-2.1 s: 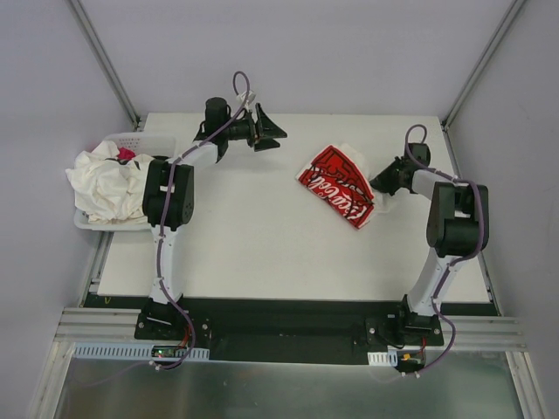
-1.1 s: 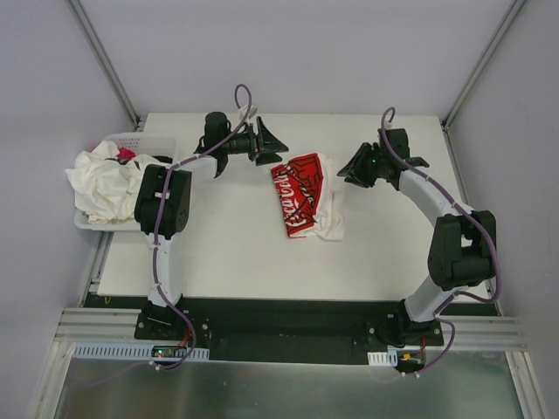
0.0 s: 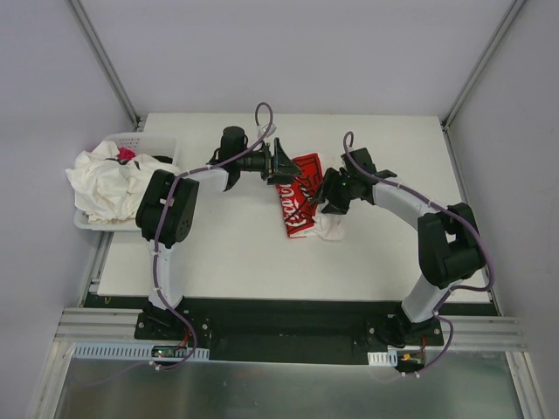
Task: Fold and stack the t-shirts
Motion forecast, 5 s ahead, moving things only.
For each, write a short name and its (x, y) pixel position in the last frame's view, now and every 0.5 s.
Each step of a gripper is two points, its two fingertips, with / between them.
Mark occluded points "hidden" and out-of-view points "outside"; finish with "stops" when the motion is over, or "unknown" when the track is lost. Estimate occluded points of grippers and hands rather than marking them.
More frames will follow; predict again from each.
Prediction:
white t-shirt with red Coca-Cola print: (310, 196) (310, 196) (310, 196) (312, 196) (319, 201) (331, 214) (335, 226) stops
robot's left gripper: (295, 180)/(302, 172) (294, 187)/(301, 178) (301, 197)/(309, 189) (305, 201)/(312, 194) (305, 204)/(313, 198) (303, 208)/(311, 201) (304, 206)/(312, 200) (313, 195)/(322, 193) (326, 234)/(337, 234) (327, 250)/(339, 248) (318, 255)/(329, 253)
robot's right gripper: (310, 205)/(322, 211) (313, 213)/(324, 219) (322, 215)/(326, 217) (326, 211)/(326, 211) (336, 204)/(336, 204) (345, 236)/(345, 236) (353, 257)/(356, 258) (362, 221)/(366, 222) (348, 250)/(349, 251) (350, 258)/(351, 259) (360, 268)/(361, 269)

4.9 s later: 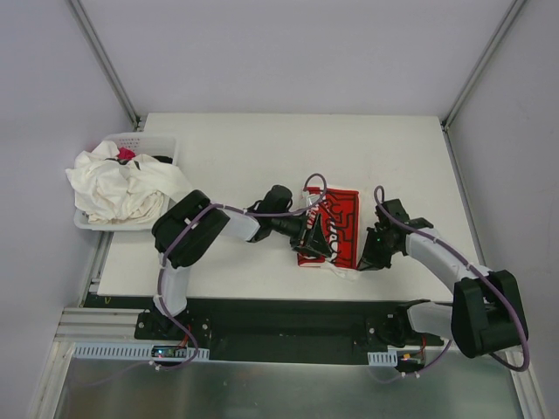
white t-shirt with red Coca-Cola print: (335, 230) (335, 230) (334, 230) (339, 225) (341, 224) (341, 224) (341, 224) (345, 224) (346, 224) (346, 224) (356, 226)
robot's left gripper: (320, 255)/(331, 253) (314, 253)/(325, 250) (312, 243)/(324, 243) (305, 232)/(318, 233) (299, 236)/(313, 238) (296, 236)/(311, 239) (292, 234)/(307, 237) (288, 224)/(303, 228) (280, 220)/(297, 226) stops
robot's right gripper: (359, 268)/(360, 268) (364, 239)/(366, 239) (340, 204)/(341, 205) (347, 205)/(348, 205) (356, 194)/(357, 195) (337, 227)/(338, 228) (343, 247)/(344, 248) (352, 246)/(353, 247) (338, 201)/(340, 202) (298, 221)/(299, 222) (317, 221)/(319, 221)

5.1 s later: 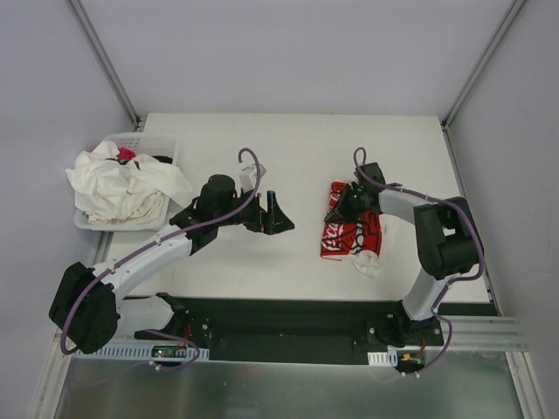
white t-shirt with red Coca-Cola print: (358, 226) (396, 231) (397, 231) (401, 232) (424, 234) (429, 237) (429, 237) (431, 237) (441, 239) (447, 240) (447, 240)
robot's left gripper: (276, 219)/(294, 225) (275, 219)/(293, 224) (275, 219)/(293, 224) (275, 219)/(293, 224) (271, 222)/(288, 228) (270, 222)/(287, 229) (271, 225)/(289, 230) (271, 223)/(289, 228) (270, 221)/(288, 227) (267, 220)/(286, 226) (254, 208)/(279, 212)
robot's right gripper: (326, 219)/(327, 220) (374, 215)/(375, 216) (378, 213)/(379, 214) (383, 230)/(384, 231) (407, 239)/(408, 241) (424, 243)/(425, 244) (390, 220)/(392, 222) (384, 227)/(386, 229) (405, 227)/(406, 229) (407, 225)/(409, 227) (343, 183)/(358, 187)

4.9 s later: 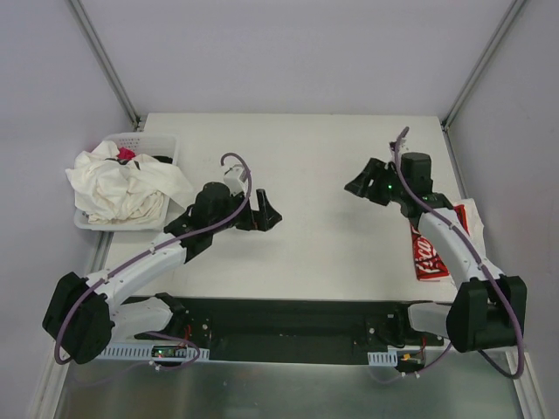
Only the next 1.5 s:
robot's left gripper: (256, 213)/(281, 216) (228, 154)/(262, 162) (206, 140)/(244, 148) (203, 145)/(241, 151)
robot's right gripper: (347, 187)/(361, 192) (354, 161)/(373, 161) (360, 155)/(381, 155) (361, 155)/(382, 155)

